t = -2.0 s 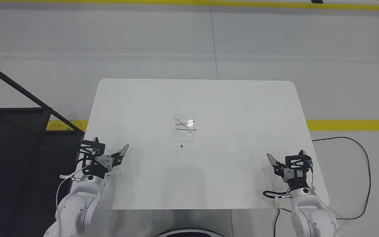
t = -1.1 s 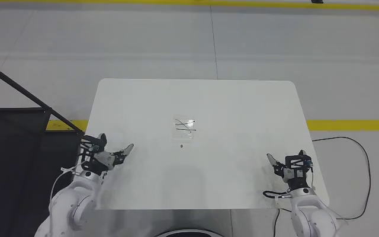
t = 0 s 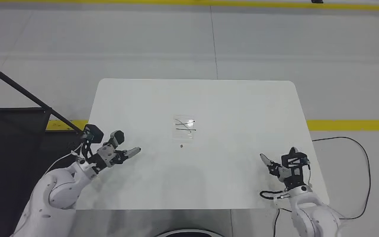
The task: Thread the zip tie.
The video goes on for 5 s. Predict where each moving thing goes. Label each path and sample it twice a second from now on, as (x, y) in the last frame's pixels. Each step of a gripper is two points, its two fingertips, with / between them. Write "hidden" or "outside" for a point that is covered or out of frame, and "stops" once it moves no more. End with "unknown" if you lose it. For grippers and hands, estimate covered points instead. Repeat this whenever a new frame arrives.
robot's left gripper: (120, 132)/(140, 151) (119, 129)/(138, 147) (119, 129)/(138, 148) (130, 128)/(142, 142) (131, 127)/(142, 133) stops
robot's right gripper: (259, 156)/(294, 149) (233, 169)/(248, 147) (232, 167)/(246, 146) (217, 142)/(222, 131) (215, 136)/(221, 128) (193, 120)/(211, 123) (192, 117)/(211, 122) (190, 115)/(208, 119) (193, 119)/(197, 120) (191, 119)/(197, 120) (193, 119)/(194, 119)

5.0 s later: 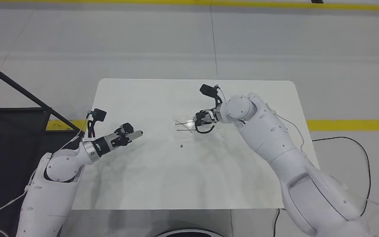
black zip tie: (185, 123) (185, 120) (186, 118) (184, 143) (185, 143) (187, 149) (184, 149) (179, 150) (177, 151) (177, 149) (175, 143)
robot's left gripper: (131, 127)/(142, 133) (131, 127)/(142, 133) (133, 121)/(143, 123) (142, 121)/(150, 128) (143, 121)/(151, 128) (154, 120)/(162, 135) (164, 130)/(164, 155) (172, 132)/(172, 162) (181, 141)/(181, 153) (182, 148)/(182, 148) (180, 141)/(180, 142)
robot's right gripper: (193, 119)/(194, 119) (193, 117)/(193, 117) (194, 114)/(194, 114) (192, 137)/(192, 137) (192, 136)/(193, 136) (193, 145)/(193, 145) (185, 140)/(186, 140) (182, 143)/(182, 143) (180, 144)/(180, 144) (179, 144)/(179, 144) (176, 154)/(191, 126)

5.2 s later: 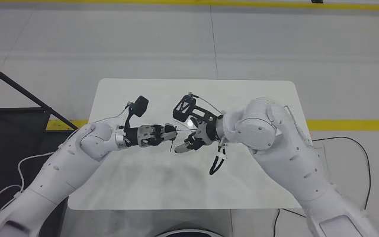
black zip tie: (173, 139) (172, 133) (169, 125) (167, 121) (170, 122) stops
robot's left gripper: (178, 132)/(178, 133) (175, 128)/(175, 128) (169, 115)/(169, 115) (168, 113)/(168, 113) (172, 115)/(172, 115) (173, 114)/(173, 114) stops
robot's right gripper: (176, 152)/(195, 122) (172, 147)/(196, 119) (167, 146)/(193, 121) (170, 144)/(196, 120) (167, 144)/(189, 122) (169, 134)/(177, 126) (173, 131)/(173, 131) stops

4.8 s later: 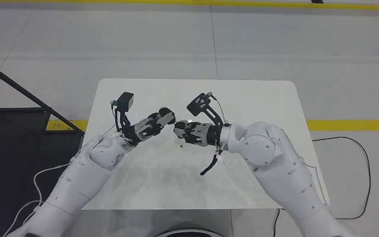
black zip tie: (172, 120) (172, 120) (172, 120) (170, 119) (159, 118) (156, 118) (152, 117) (147, 115) (142, 114) stops
robot's left gripper: (174, 111)/(174, 115) (174, 111)/(174, 115) (174, 113)/(174, 113) (169, 109)/(169, 109) (156, 108)/(156, 109) (156, 108)/(156, 109) (147, 109)/(147, 109) (146, 109)/(146, 110) (135, 106)/(136, 107) stops
robot's right gripper: (174, 130)/(174, 130) (174, 130)/(174, 130) (174, 131)/(174, 130) (174, 134)/(184, 126) (184, 143)/(206, 128) (184, 143)/(206, 128) (187, 147)/(209, 134) (188, 147)/(209, 135) (186, 145)/(211, 138) (185, 130)/(207, 130) (190, 128)/(200, 129)

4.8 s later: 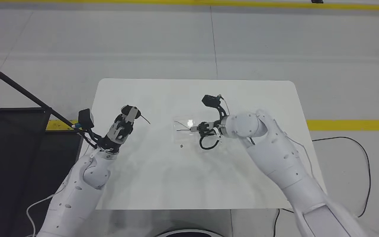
black zip tie: (140, 114) (140, 114) (140, 114) (140, 114) (140, 114) (140, 114) (140, 114) (145, 118) (154, 124) (160, 127) (165, 129)
black zip tie: (187, 130) (187, 130) (187, 130) (187, 130) (187, 131) (188, 136) (189, 140) (189, 140) (188, 138) (186, 139) (183, 140)
robot's left gripper: (135, 106)/(136, 107) (135, 106)/(136, 107) (135, 106)/(136, 107) (135, 106)/(136, 107) (135, 106)/(136, 107) (135, 106)/(136, 107) (135, 106)/(136, 107) (136, 106)/(136, 106) (151, 118)/(152, 118) (153, 119)/(153, 119) (165, 125)/(165, 125)
robot's right gripper: (189, 129)/(201, 130) (191, 128)/(199, 129) (192, 127)/(197, 128) (194, 127)/(194, 127) (193, 128)/(194, 128) (198, 131)/(198, 131) (199, 139)/(200, 139) (198, 137)/(198, 137) (200, 137)/(201, 137) (203, 139)/(203, 138) (197, 140)/(197, 139)

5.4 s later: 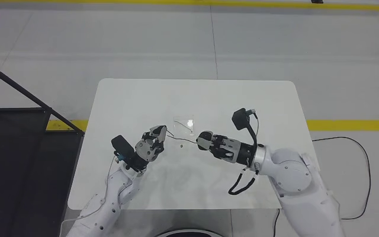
black zip tie: (182, 139) (179, 134) (179, 131) (178, 131) (178, 130) stops
robot's right gripper: (196, 139)/(196, 139) (190, 133)/(190, 133) (190, 131)/(190, 131) (189, 131)/(190, 131) (188, 130)/(188, 130) (188, 126)/(188, 126) (187, 126)/(187, 126) (184, 124)/(184, 124) (186, 118)/(186, 118) (184, 120)/(184, 120) (191, 127)/(191, 127)

